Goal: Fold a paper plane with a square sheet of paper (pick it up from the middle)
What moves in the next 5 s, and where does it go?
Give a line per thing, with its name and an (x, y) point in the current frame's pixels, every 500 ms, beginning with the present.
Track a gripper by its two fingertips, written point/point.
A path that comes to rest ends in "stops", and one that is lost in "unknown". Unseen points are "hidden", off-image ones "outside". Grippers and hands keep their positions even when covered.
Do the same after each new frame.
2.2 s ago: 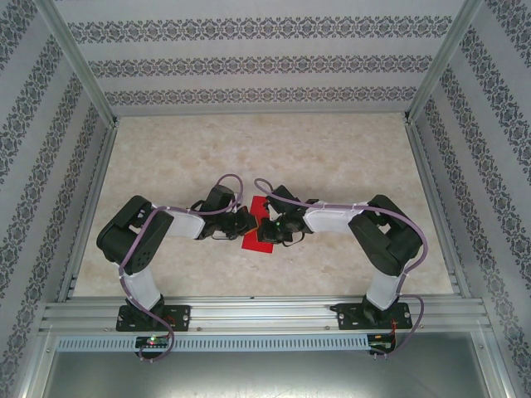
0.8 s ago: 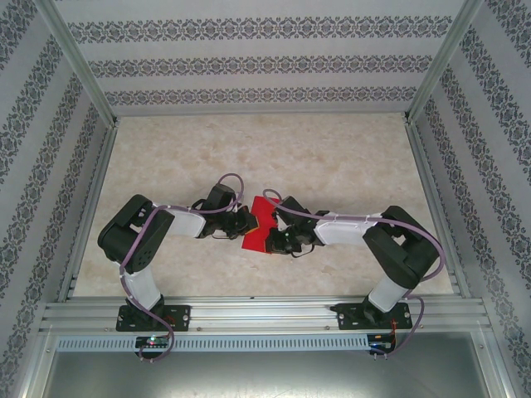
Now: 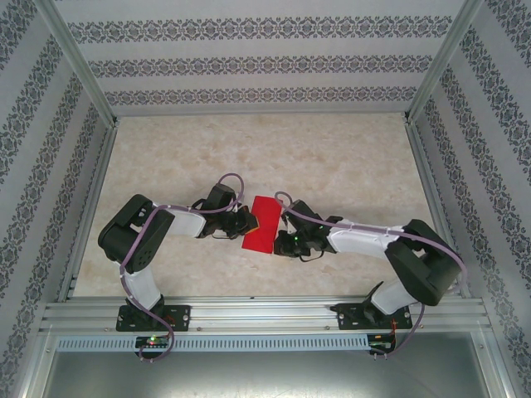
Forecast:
robot's left gripper: (258, 227)/(258, 227) (258, 227)/(258, 227) (258, 227)/(258, 227) (258, 227)/(259, 227) (258, 227)/(259, 227) (258, 227)/(258, 227) (249, 221)/(250, 221) (240, 211)/(240, 211) (257, 219)/(257, 219) (263, 227)/(263, 227) (265, 228)/(265, 228)
robot's right gripper: (276, 251)/(277, 251) (262, 246)/(263, 246) (258, 240)/(260, 240) (261, 245)/(263, 245) (255, 238)/(256, 238) (260, 243)/(260, 244) stops

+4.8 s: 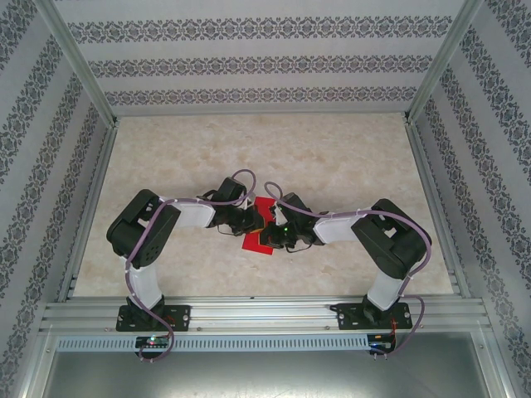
robot's right gripper: (260, 243)/(260, 243) (262, 242)/(262, 243) (262, 239)/(263, 240) (260, 242)/(261, 242) (262, 245)/(263, 245) (274, 256)/(276, 257) (259, 233)/(261, 234) (261, 236)/(263, 237) (264, 245)/(266, 245) (282, 253)/(289, 256) (282, 238)/(294, 244)

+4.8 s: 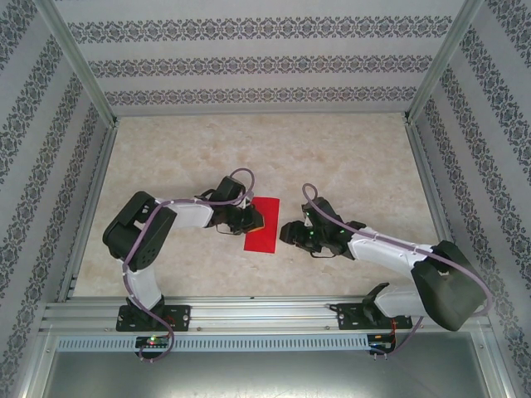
red sheet of paper: (262, 225) (262, 225) (262, 225) (262, 225) (263, 225) (264, 225) (265, 225) (264, 224) (263, 224) (263, 223) (270, 210)
robot's left gripper: (262, 226)/(264, 226) (256, 219)/(258, 219) (255, 227)/(256, 227) (254, 228)/(256, 228) (255, 228)/(256, 228) (256, 228)/(257, 227) (256, 228)/(257, 227) (256, 228)/(257, 227) (256, 228)/(257, 227) (252, 227)/(254, 226) (249, 226)/(250, 225)
robot's right gripper: (282, 237)/(293, 241) (276, 235)/(289, 240) (274, 233)/(287, 239) (274, 233)/(286, 239) (272, 232)/(282, 237) (266, 228)/(276, 233) (269, 228)/(280, 233) (268, 228)/(278, 234) (262, 227)/(271, 232) (262, 229)/(269, 233) (265, 232)/(267, 233)

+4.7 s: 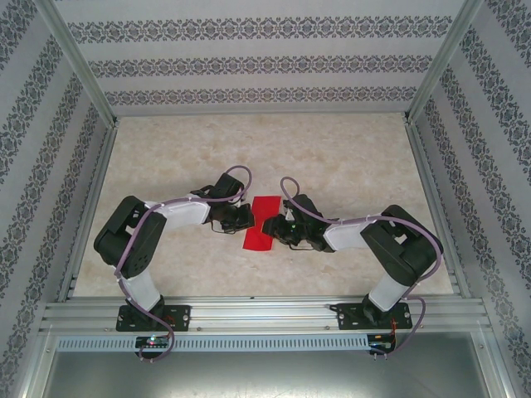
red sheet of paper: (262, 223) (276, 201) (289, 179) (281, 192) (258, 229) (259, 234) (259, 229) (260, 223) stops
robot's left gripper: (251, 226)/(253, 225) (244, 219)/(246, 218) (209, 203)/(218, 201) (179, 210)/(193, 203) (174, 211)/(189, 204) (178, 213)/(193, 206) (204, 220)/(217, 215) (228, 215)/(235, 213) (249, 211)/(253, 209) stops
robot's right gripper: (262, 229)/(268, 233) (268, 228)/(269, 229) (300, 190)/(301, 190) (286, 210)/(289, 208) (242, 237)/(255, 232) (252, 231)/(257, 232) (248, 229)/(252, 230) (251, 216)/(258, 216) (273, 227)/(284, 231) (265, 226)/(274, 231) (260, 222)/(267, 226)

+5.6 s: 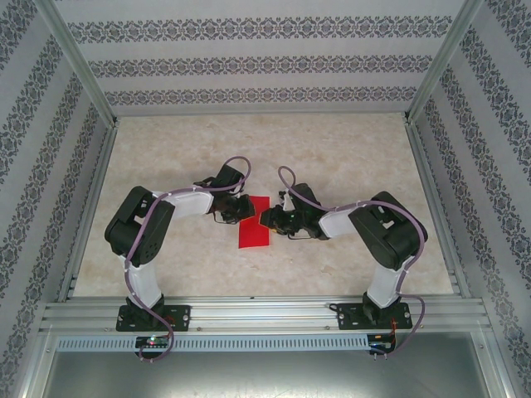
robot's left gripper: (249, 216)/(253, 215) (253, 213)/(257, 212) (248, 215)/(252, 213) (245, 204)/(250, 202) (242, 232)/(257, 236) (256, 240)/(271, 254) (258, 240)/(263, 245) (255, 235)/(255, 236) (252, 237)/(253, 237) (251, 237)/(251, 238) (245, 232)/(246, 232)
robot's right gripper: (259, 222)/(264, 225) (256, 220)/(261, 224) (256, 222)/(263, 226) (257, 223)/(264, 226) (259, 218)/(263, 220) (258, 215)/(263, 217) (258, 215)/(262, 217) (263, 211)/(269, 214) (262, 197)/(267, 199) (252, 211)/(255, 212) (257, 218)/(260, 218)

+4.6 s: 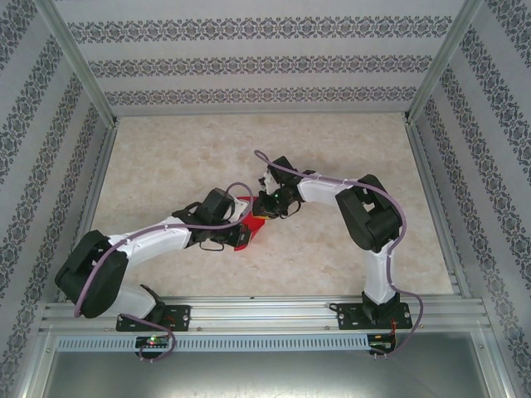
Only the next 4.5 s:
robot's left gripper: (249, 237)/(250, 238) (245, 228)/(245, 228) (246, 229)/(247, 229) (247, 228)/(247, 228) (246, 228)/(247, 228) (242, 229)/(242, 229) stops
robot's right gripper: (254, 215)/(257, 216) (257, 218)/(260, 218) (250, 202)/(254, 202) (257, 207)/(260, 207) (258, 210)/(261, 210) (258, 211)/(261, 211) (258, 211)/(261, 211) (258, 211)/(261, 211) (257, 211)/(261, 211) (260, 204)/(266, 204)

